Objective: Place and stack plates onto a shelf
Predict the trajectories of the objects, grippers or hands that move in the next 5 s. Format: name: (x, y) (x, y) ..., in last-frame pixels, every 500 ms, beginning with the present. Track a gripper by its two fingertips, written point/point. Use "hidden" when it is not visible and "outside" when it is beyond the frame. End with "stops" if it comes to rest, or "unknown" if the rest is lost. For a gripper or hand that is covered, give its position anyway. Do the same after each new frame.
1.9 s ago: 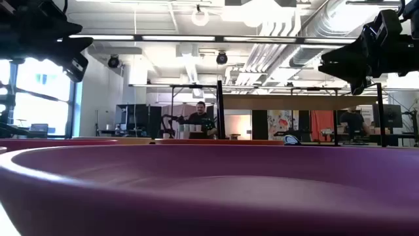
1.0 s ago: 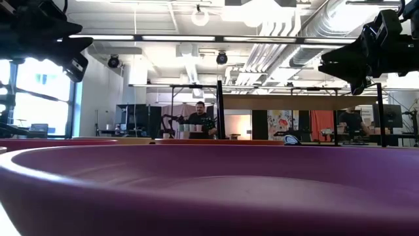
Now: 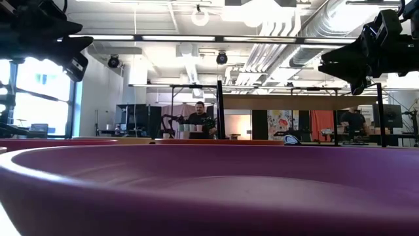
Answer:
robot's left gripper: (91, 39)/(82, 29) (92, 39)/(83, 29) (102, 38)/(96, 28) (104, 38)/(100, 27) (108, 37)/(105, 26) (111, 38)/(109, 28) outside outside (128, 5)/outside (136, 10)/(136, 1) (135, 15)/(135, 6)
robot's right gripper: (321, 60)/(318, 69) (321, 60)/(318, 69) (321, 60)/(318, 69) (321, 60)/(318, 69) (320, 59)/(318, 68) (327, 19)/(323, 30) outside outside (324, 38)/(330, 47) (328, 76)/(337, 81) (338, 118)/(349, 119)

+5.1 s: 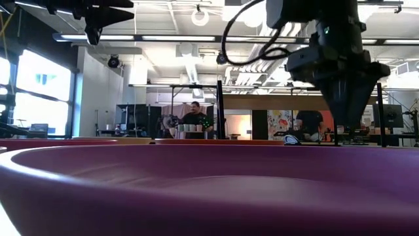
salmon pink plate: hidden hidden hidden hidden (374, 146) (350, 107) (332, 82) (322, 79) (312, 76) (316, 80) (319, 89)
robot's left gripper: (135, 15)/(135, 6) (135, 15)/(134, 6) (135, 15)/(134, 7) (135, 15)/(134, 7) (135, 16)/(135, 7) (136, 20)/(136, 12) (137, 22)/(137, 15) (139, 26)/(139, 18) stops
robot's right gripper: (341, 126)/(351, 126) (345, 155)/(355, 152) (336, 158)/(346, 154) (344, 163)/(349, 161) (350, 153)/(350, 152) (322, 94)/(322, 94) (294, 39)/(294, 39) (265, 34)/(265, 34) (276, 58)/(276, 58) (313, 75)/(313, 75) (317, 87)/(317, 87)

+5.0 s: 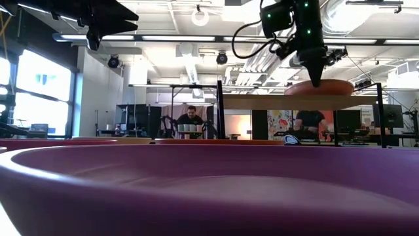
robot's left gripper: (139, 27)/(139, 19) (139, 27)/(139, 19) (139, 27)/(139, 19) (139, 27)/(139, 19) (137, 35)/(137, 28) (124, 63)/(124, 58) (128, 67)/(127, 62) (148, 68)/(147, 68) (165, 97)/(164, 99) (169, 126)/(167, 129) (166, 143)/(163, 145)
robot's right gripper: (317, 87)/(317, 87) (319, 90)/(319, 90) (316, 91)/(316, 91) (313, 87)/(314, 86) (287, 52)/(291, 56) (263, 17)/(266, 24) outside outside outside stops

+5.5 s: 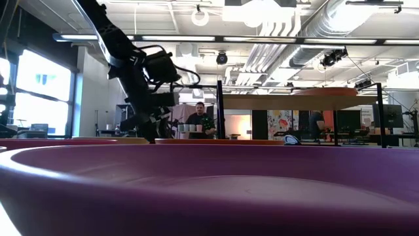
peach plate: hidden (177, 146) (178, 143) (168, 110) (159, 74) (158, 61) (163, 51) (167, 45) (170, 43) (172, 41) (177, 46)
yellow plate: (112, 142) (106, 142) (102, 142) stops
robot's left gripper: (167, 147)/(164, 149) (166, 150)/(165, 151) (167, 149)/(167, 149) (162, 114)/(162, 114) (141, 79)/(141, 79) (131, 73)/(131, 73) (134, 64)/(134, 64) (142, 57)/(142, 57) (146, 53)/(146, 54) (148, 52)/(145, 56) (149, 46)/(145, 53)
robot's right gripper: outside outside outside outside outside (203, 24)/(214, 33) (201, 34)/(211, 41) (201, 35)/(209, 42) (205, 39)/(206, 39) (205, 39)/(205, 39) (211, 43)/(211, 43)

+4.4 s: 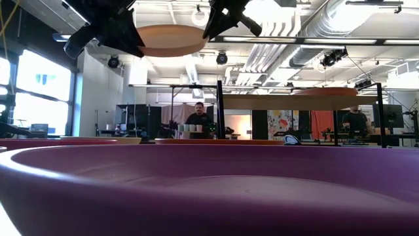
peach plate: (171, 41) (174, 43) (189, 59) (224, 57) (270, 58) (286, 64) (302, 71) (314, 78) (313, 84) (317, 86) (319, 88)
robot's left gripper: (147, 53)/(145, 55) (149, 48)/(144, 55) (149, 44)/(146, 50) (150, 51)/(149, 56) (147, 60)/(148, 65) (140, 65)/(141, 70) (138, 68)/(139, 73) stops
robot's right gripper: (205, 39)/(205, 39) (208, 42)/(208, 42) (224, 52)/(224, 52) (253, 48)/(253, 48) (295, 45)/(295, 45) (313, 46)/(313, 46) (328, 61)/(328, 61) (350, 76)/(350, 76) (344, 83)/(344, 83) (348, 83)/(348, 83) (352, 85)/(352, 85)

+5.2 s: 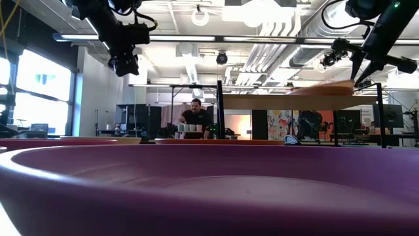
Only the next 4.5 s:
robot's left gripper: (138, 69)/(139, 74) (138, 69)/(139, 74) (138, 69)/(139, 74) (138, 69)/(140, 74) (139, 70)/(141, 74) (138, 83)/(140, 85) (108, 100)/(108, 97) (30, 102)/(18, 93) outside outside
robot's right gripper: (351, 85)/(353, 85) (346, 83)/(353, 86) (340, 78)/(347, 82) (329, 75)/(335, 79) (328, 81)/(335, 85) (301, 50)/(305, 56) (291, 28)/(293, 36) (290, 17)/(291, 25) (293, 14)/(295, 23) (295, 9)/(297, 19)

